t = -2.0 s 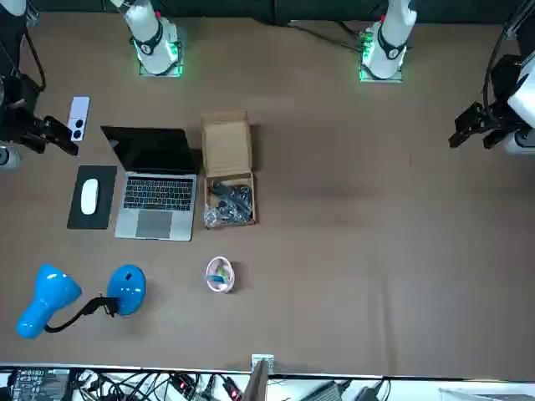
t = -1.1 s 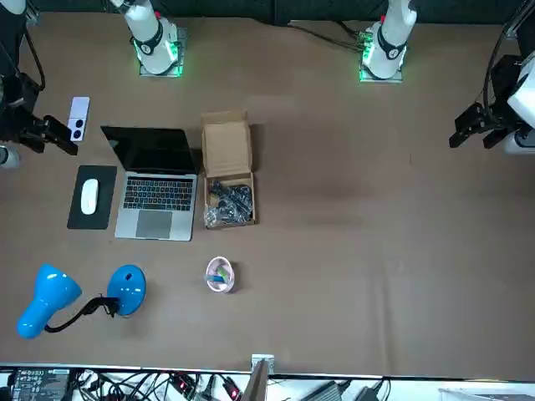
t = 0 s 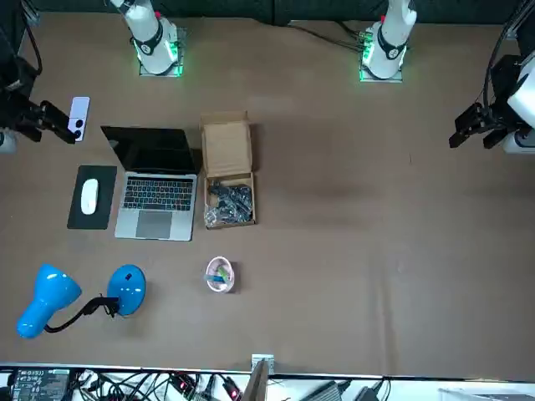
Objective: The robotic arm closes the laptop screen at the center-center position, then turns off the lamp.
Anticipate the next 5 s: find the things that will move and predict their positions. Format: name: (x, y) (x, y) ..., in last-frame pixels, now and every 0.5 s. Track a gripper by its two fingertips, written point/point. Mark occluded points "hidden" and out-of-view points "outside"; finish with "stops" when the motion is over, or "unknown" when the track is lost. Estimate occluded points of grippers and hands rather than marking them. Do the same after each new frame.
silver laptop: (154, 183) (154, 183) (154, 183) (154, 183) (154, 183) (154, 183) (154, 183) (154, 185) (153, 193) (154, 203) (155, 206)
left gripper: (73, 142)/(38, 140) (83, 106)/(48, 106) (101, 80)/(71, 76) (118, 73)/(93, 69) (129, 86)/(115, 84) (136, 104)/(130, 103) (141, 118)/(137, 117) (143, 134)/(139, 133) (142, 149)/(138, 148) (141, 188)/(137, 187) (147, 212)/(143, 211)

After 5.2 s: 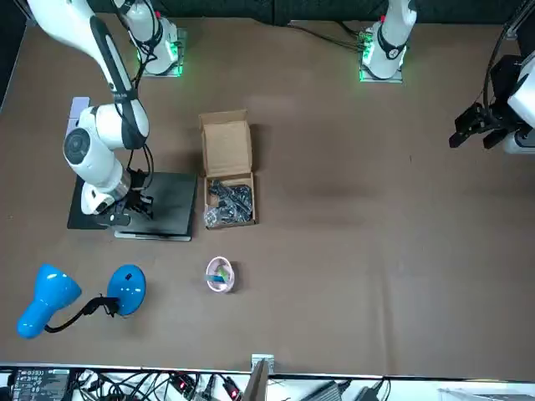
left gripper: (150, 217)/(146, 216) (149, 223)/(145, 222) (148, 229)/(143, 228) (150, 230)/(146, 230) (155, 229)/(151, 228) (152, 248)/(148, 247) (150, 258)/(146, 257) (148, 266)/(144, 265) (145, 271)/(141, 270) (143, 273)/(138, 272) (140, 275)/(136, 274)

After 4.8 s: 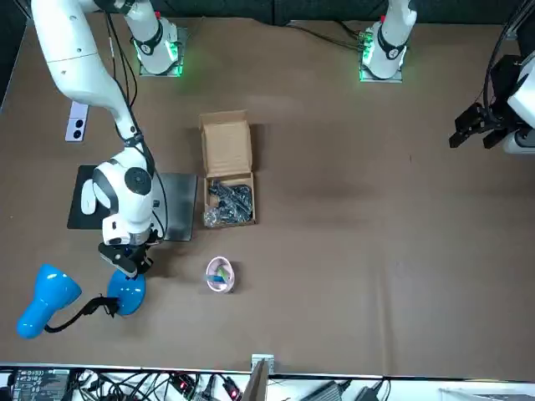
left gripper: (140, 274)/(136, 273) (139, 276)/(135, 275) (138, 278)/(133, 277) (136, 280)/(132, 279) (135, 283)/(131, 282) (133, 286)/(129, 285) (134, 291)/(129, 290) (138, 293)/(130, 291) (145, 284)/(128, 278) (154, 265)/(134, 259) (163, 245)/(141, 240)

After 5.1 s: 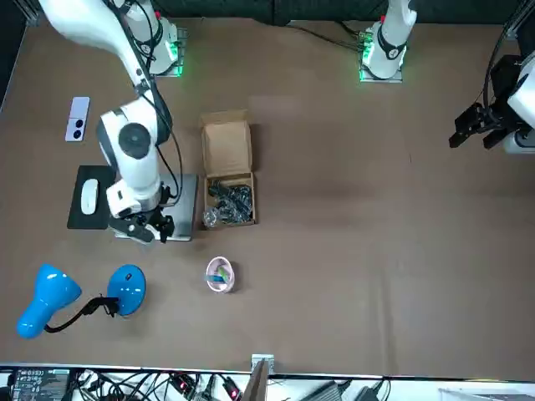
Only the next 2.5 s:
left gripper: (165, 242)/(142, 236) (146, 199)/(118, 195) (124, 157)/(91, 155) (90, 127)/(56, 125) (73, 130)/(39, 127) (77, 135)/(41, 130)

